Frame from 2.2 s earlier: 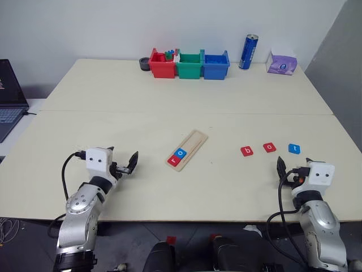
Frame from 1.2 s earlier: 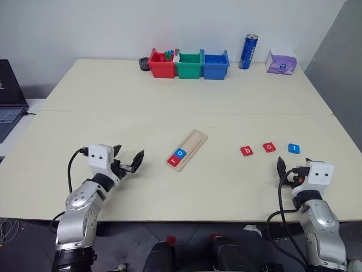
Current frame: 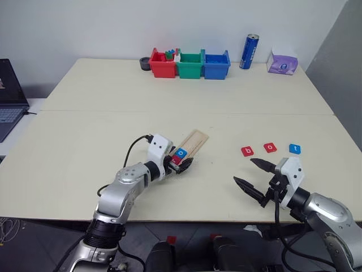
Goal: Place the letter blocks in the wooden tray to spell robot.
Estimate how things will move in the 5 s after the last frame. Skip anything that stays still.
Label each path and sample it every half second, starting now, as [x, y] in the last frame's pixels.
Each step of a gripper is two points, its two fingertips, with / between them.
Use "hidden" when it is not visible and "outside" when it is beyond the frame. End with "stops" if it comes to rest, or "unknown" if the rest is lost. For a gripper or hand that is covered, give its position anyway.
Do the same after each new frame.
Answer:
wooden tray: [187, 150] [187, 150] [187, 150] [204, 164] [220, 178] [233, 189] [231, 190] stops
red letter r block: [174, 161] [174, 161] [174, 161] [187, 169] [199, 178] [209, 185] [208, 184] stops
blue letter o block: [180, 153] [180, 153] [180, 153] [195, 165] [209, 176] [220, 186] [219, 186] stops
left gripper: [175, 147]/[193, 158] [175, 150]/[193, 160] [174, 153]/[191, 162] [190, 161]/[200, 175] [205, 170]/[210, 188] [218, 176]/[217, 199] [216, 173]/[215, 198] [203, 164]/[204, 189] [193, 170]/[196, 195] [190, 175]/[193, 200] [190, 175]/[193, 200]
right gripper: [233, 176]/[250, 159] [232, 179]/[249, 161] [231, 182]/[248, 163] [237, 192]/[254, 172] [243, 202]/[260, 181] [249, 209]/[265, 187] [251, 202]/[266, 180] [241, 178]/[258, 160] [233, 194]/[247, 174] [241, 224]/[251, 199] [245, 226]/[255, 203]

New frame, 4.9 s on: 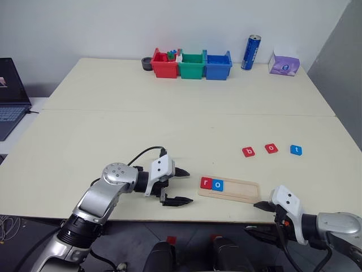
red letter b block: [248, 152] [248, 152] [248, 152] [249, 153] [261, 159] [276, 181] [278, 182] [278, 182] [278, 182] [262, 182] [238, 182]
left gripper: [190, 175]/[193, 200] [189, 176]/[193, 201] [187, 173]/[191, 198] [184, 171]/[188, 197] [180, 178]/[180, 209] [183, 179]/[183, 210] [186, 180]/[186, 210] [188, 179]/[188, 209] [189, 179]/[189, 209] [188, 180]/[188, 211] [185, 182]/[186, 212]
right gripper: [244, 228]/[253, 205] [249, 218]/[259, 194] [241, 185]/[257, 169] [238, 157]/[258, 149] [255, 162]/[268, 157] [270, 183]/[283, 180] [262, 172]/[287, 170] [266, 187]/[282, 170] [271, 190]/[278, 174] [254, 187]/[257, 175] [228, 187]/[231, 175]

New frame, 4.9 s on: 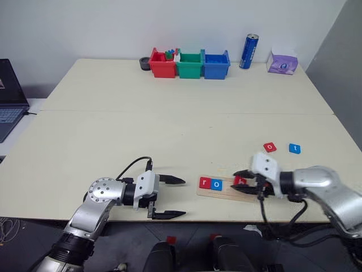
red letter b block: [240, 181] [230, 186] [229, 189] [229, 189] [229, 189] [229, 189] [229, 188] [229, 186] stops
right gripper: [230, 186]/[233, 174] [221, 191]/[223, 176] [223, 198]/[229, 172] [236, 204]/[246, 179] [226, 190]/[237, 167] [223, 189]/[233, 172] [223, 193]/[227, 185] [225, 192]/[225, 190] [227, 193]/[228, 191] [242, 200]/[243, 198] [237, 194]/[238, 192]

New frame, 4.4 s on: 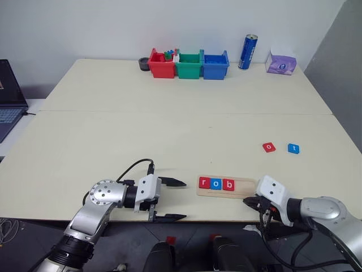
red letter o block: [270, 147] [270, 147] [270, 147] [270, 147] [270, 147] [270, 148] [273, 155] [280, 180] [282, 181] [281, 180] [278, 181]
right gripper: [243, 201]/[244, 199] [238, 195]/[239, 193] [233, 189]/[234, 187] [232, 181]/[235, 178] [246, 157]/[260, 145] [257, 151]/[272, 142] [267, 156]/[279, 153] [273, 181]/[287, 178] [277, 159]/[303, 154] [275, 193]/[286, 173] [274, 188]/[278, 175]

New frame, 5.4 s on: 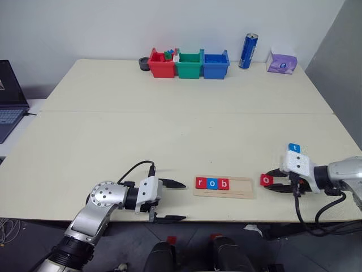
red letter o block: [266, 180] [245, 185] [236, 185] stops
blue letter t block: [294, 148] [294, 148] [294, 148] [294, 148] [294, 148] [294, 148] [294, 148] [288, 159] [281, 171] [276, 182] [277, 182]
right gripper: [264, 186]/[266, 174] [243, 191]/[244, 178] [234, 191]/[235, 178] [233, 194]/[234, 173] [240, 184]/[245, 164] [263, 165]/[274, 156] [286, 145]/[304, 147] [279, 152]/[299, 154] [271, 161]/[293, 163] [262, 166]/[286, 166] [264, 182]/[278, 167]

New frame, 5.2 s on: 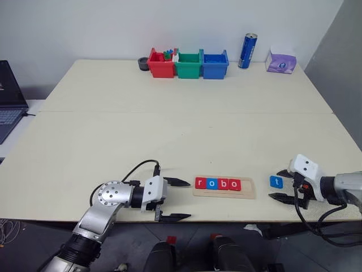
blue letter t block: [277, 182] [275, 182] [259, 185] [250, 186] [250, 185] [248, 185] [246, 185] [246, 185] [245, 185] stops
left gripper: [191, 185]/[191, 215] [190, 185]/[191, 215] [190, 185]/[191, 215] [190, 185]/[191, 215] [190, 186]/[192, 216] [190, 187]/[191, 216] [189, 187]/[191, 216] [189, 187]/[191, 216] [189, 187]/[191, 216] [185, 182]/[187, 209] [183, 177]/[185, 205]
right gripper: [268, 194]/[277, 174] [272, 188]/[275, 176] [257, 191]/[259, 178] [248, 193]/[249, 179] [248, 192]/[249, 178] [246, 191]/[247, 178] [246, 191]/[247, 178] [248, 189]/[249, 181] [251, 186]/[251, 184] [249, 182]/[251, 173] [248, 193]/[251, 169]

